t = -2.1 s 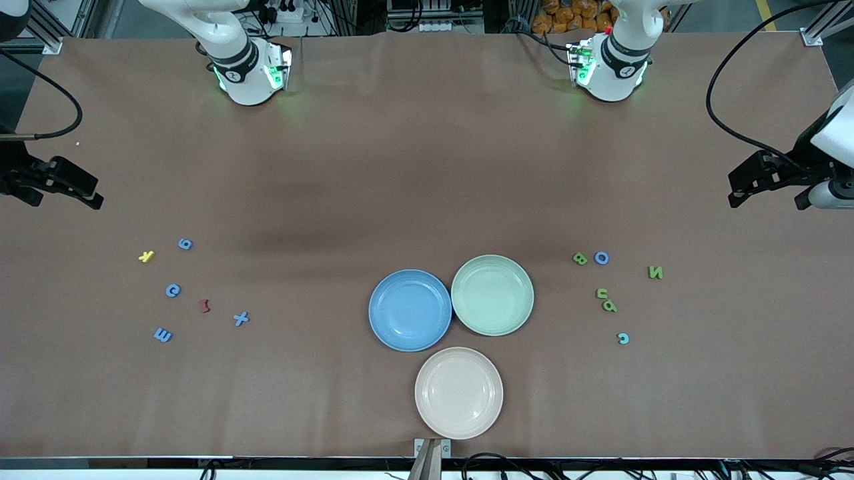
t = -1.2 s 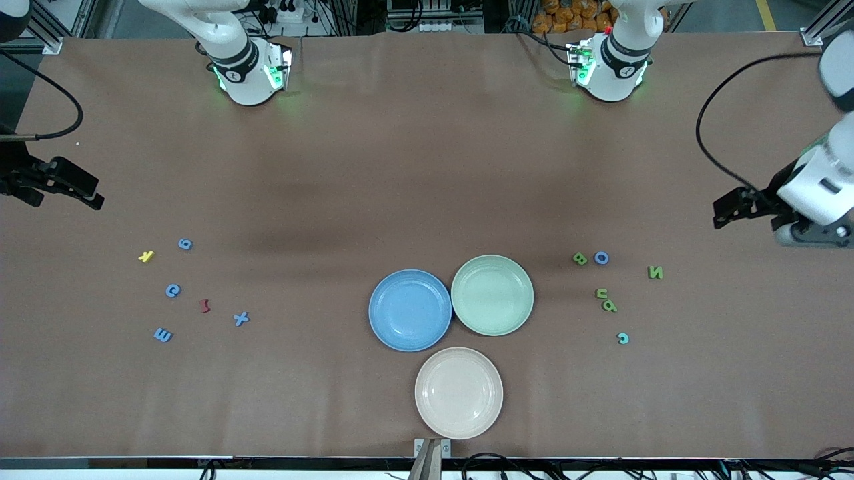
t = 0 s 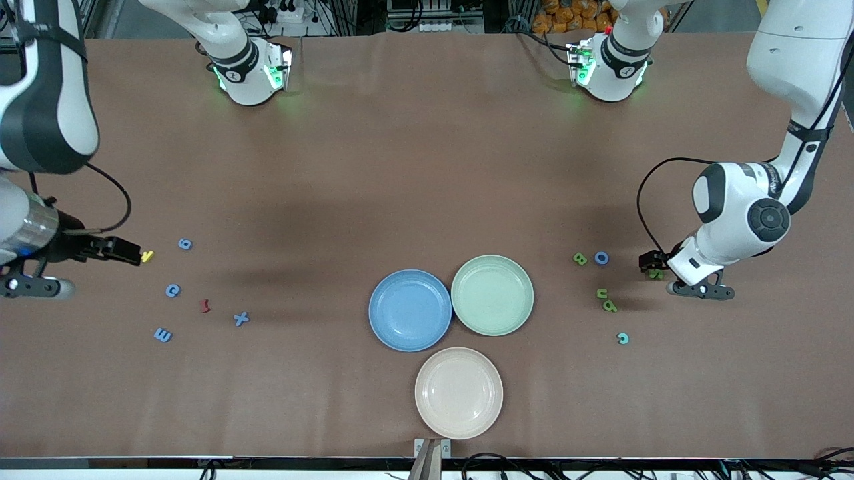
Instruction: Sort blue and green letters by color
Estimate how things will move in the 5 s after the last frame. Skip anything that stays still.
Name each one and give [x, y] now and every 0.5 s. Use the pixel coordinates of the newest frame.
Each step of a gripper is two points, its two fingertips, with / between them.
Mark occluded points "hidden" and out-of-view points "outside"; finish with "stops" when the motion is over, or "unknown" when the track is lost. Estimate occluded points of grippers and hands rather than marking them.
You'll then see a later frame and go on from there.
green letter N: [655, 272] [655, 272] [655, 272] [655, 272] hidden hidden hidden hidden [499, 281] stops
robot's left gripper: [644, 270]/[680, 273] [646, 270]/[677, 273] [643, 273]/[670, 276] [652, 276]/[664, 278] [650, 285]/[663, 287] [605, 298]/[618, 300] [535, 293]/[548, 295] [490, 281]/[506, 282] [504, 295]/[540, 295] [573, 288]/[611, 294] [569, 260]/[602, 276]
robot's right gripper: [89, 259]/[138, 262] [143, 300]/[186, 302] [195, 305]/[228, 320] [205, 312]/[239, 321] [204, 327]/[239, 314] [213, 328]/[247, 313] [219, 327]/[252, 314] [221, 327]/[254, 314] [221, 327]/[254, 314] [223, 326]/[253, 315] [231, 322]/[244, 318]

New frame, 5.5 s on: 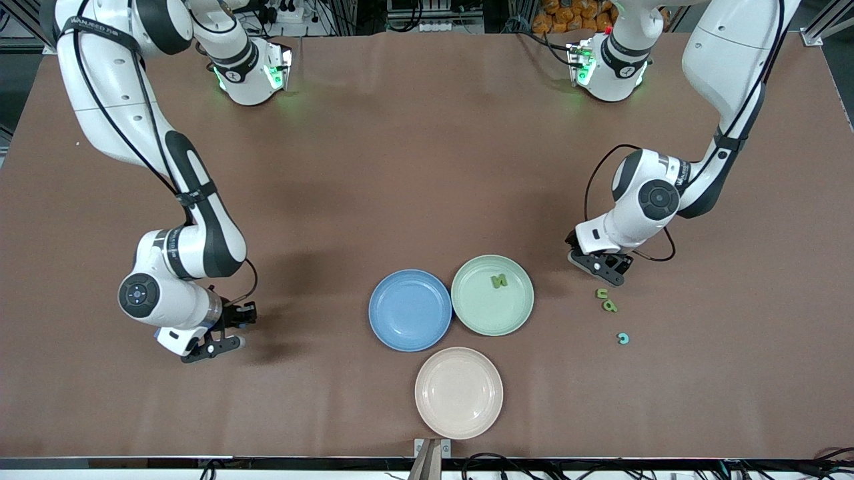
robot's left gripper: [572, 251]/[603, 270] [569, 251]/[597, 268] [567, 252]/[592, 268] [569, 257]/[588, 268] [573, 261]/[584, 268] [553, 283]/[565, 291] [495, 299]/[508, 306] [489, 301]/[517, 317] [553, 311]/[589, 323] [600, 301]/[635, 307] [598, 297]/[632, 298]
robot's right gripper: [240, 324]/[253, 320] [301, 320]/[313, 317] [369, 317]/[381, 317] [397, 314]/[415, 318] [339, 326]/[371, 333] [230, 337]/[266, 338] [170, 344]/[206, 330] [138, 349]/[170, 325] [137, 353]/[167, 326] [143, 350]/[172, 323] [150, 344]/[167, 329]

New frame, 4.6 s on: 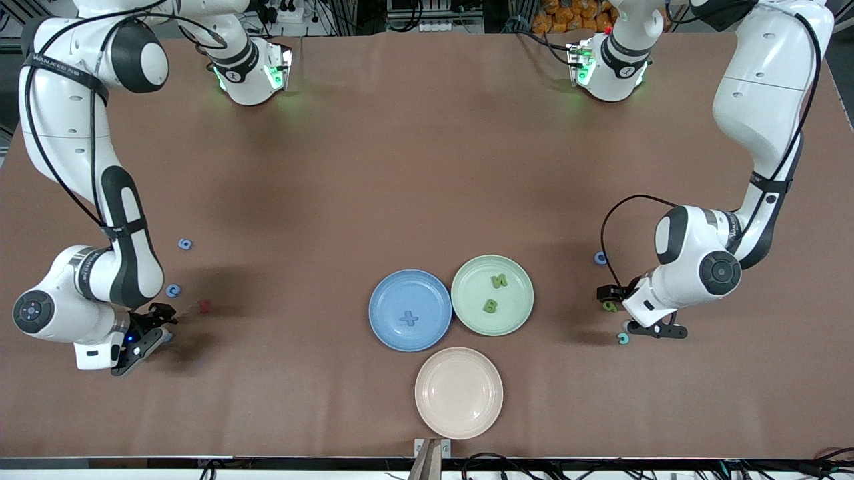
blue letter E: [163, 335] [171, 340] [188, 344] [272, 342] [345, 326] [408, 303] [415, 305] stops
robot's left gripper: [602, 299]/[636, 303] [597, 296]/[631, 298] [593, 295]/[623, 297] [594, 294]/[621, 296] [592, 293]/[615, 295] [598, 294]/[608, 295] [594, 299]/[604, 301] [544, 301]/[555, 303] [498, 289]/[514, 291] [529, 307]/[567, 311] [589, 312]/[626, 326]
robot's right gripper: [144, 349]/[172, 322] [153, 342]/[165, 331] [182, 347]/[190, 339] [275, 343]/[285, 338] [345, 324]/[355, 322] [394, 307]/[409, 308] [315, 320]/[350, 320] [233, 320]/[270, 311] [181, 313]/[214, 295] [150, 307]/[181, 285] [152, 308]/[183, 286]

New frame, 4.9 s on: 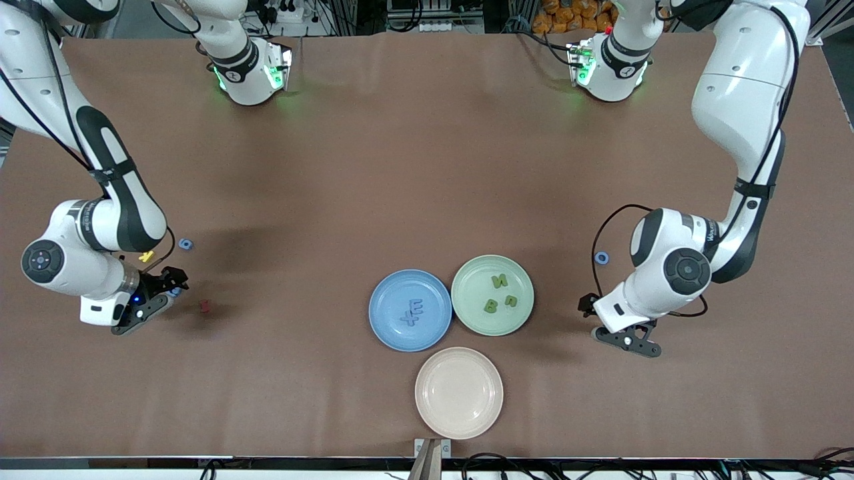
blue letter G: [173, 291] [173, 291] [173, 291] [173, 291] hidden hidden hidden hidden [382, 293] [395, 299] [402, 303]
robot's left gripper: [585, 314]/[623, 326] [600, 307]/[634, 323] [601, 312]/[628, 316] [599, 312]/[621, 313] [601, 312]/[618, 313] [603, 313]/[616, 313] [603, 313]/[616, 313] [603, 318]/[617, 319] [570, 318]/[584, 319] [539, 313]/[553, 315] [501, 297]/[515, 299]
robot's right gripper: [152, 308]/[183, 287] [148, 304]/[179, 283] [155, 303]/[186, 282] [159, 300]/[182, 284] [163, 297]/[174, 289] [175, 308]/[187, 301] [237, 312]/[251, 307] [304, 294]/[316, 293] [361, 291]/[374, 293] [371, 294]/[389, 297] [329, 294]/[363, 299]

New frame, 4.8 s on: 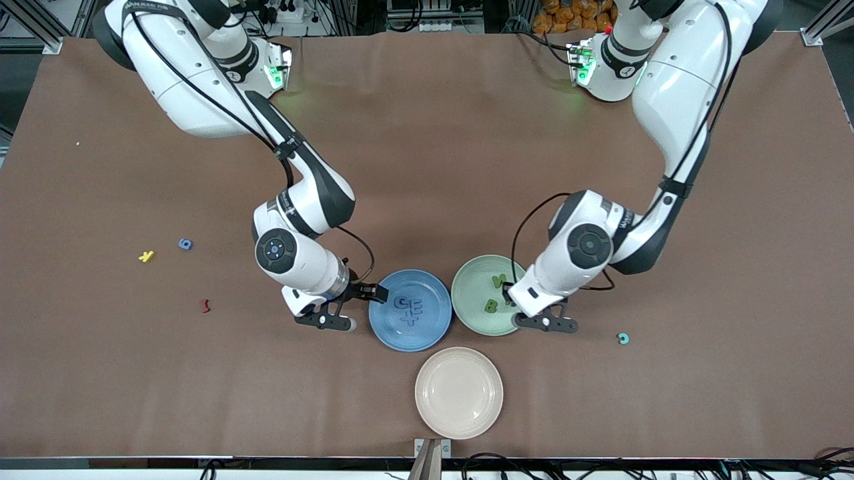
robot's left gripper: [514, 303]/[528, 305] [497, 296]/[513, 298] [492, 299]/[531, 304] [550, 313]/[594, 316] [630, 302]/[683, 303] [671, 239]/[729, 236] [708, 216]/[771, 216] [714, 212]/[777, 211] [752, 215]/[813, 209] stops
robot's right gripper: [348, 295]/[381, 299] [297, 297]/[333, 300] [228, 296]/[265, 292] [186, 284]/[221, 269] [169, 269]/[200, 246] [157, 263]/[183, 236] [168, 256]/[192, 229] [171, 255]/[194, 229] [172, 259]/[194, 233] [172, 258]/[186, 242] [173, 258]/[180, 250]

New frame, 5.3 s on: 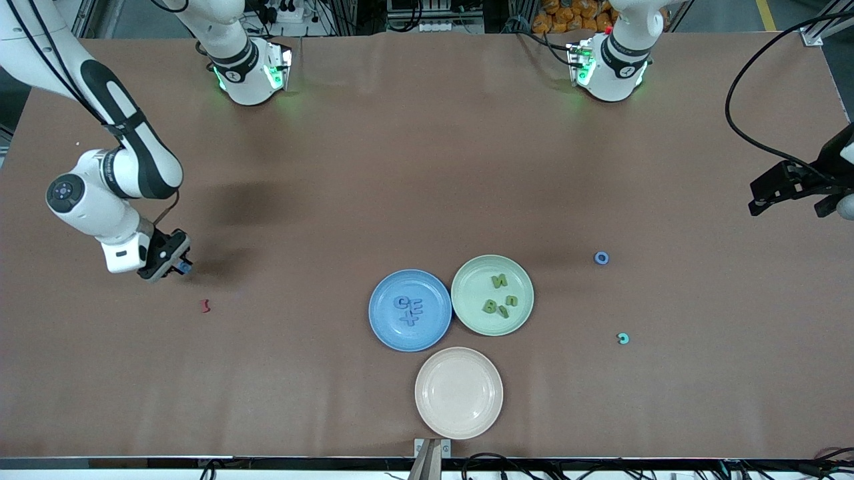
blue lowercase letter g: [184, 267] [230, 286] [275, 291] hidden [418, 298] [439, 313] stops
robot's right gripper: [181, 272]/[188, 264] [225, 296]/[233, 289] [289, 296]/[298, 290] [358, 299]/[368, 296] [405, 298]/[425, 296] [385, 307]/[420, 306] [333, 312]/[370, 312] [287, 313]/[325, 310] [210, 290]/[251, 284] [163, 241]/[208, 235] [135, 217]/[183, 213]

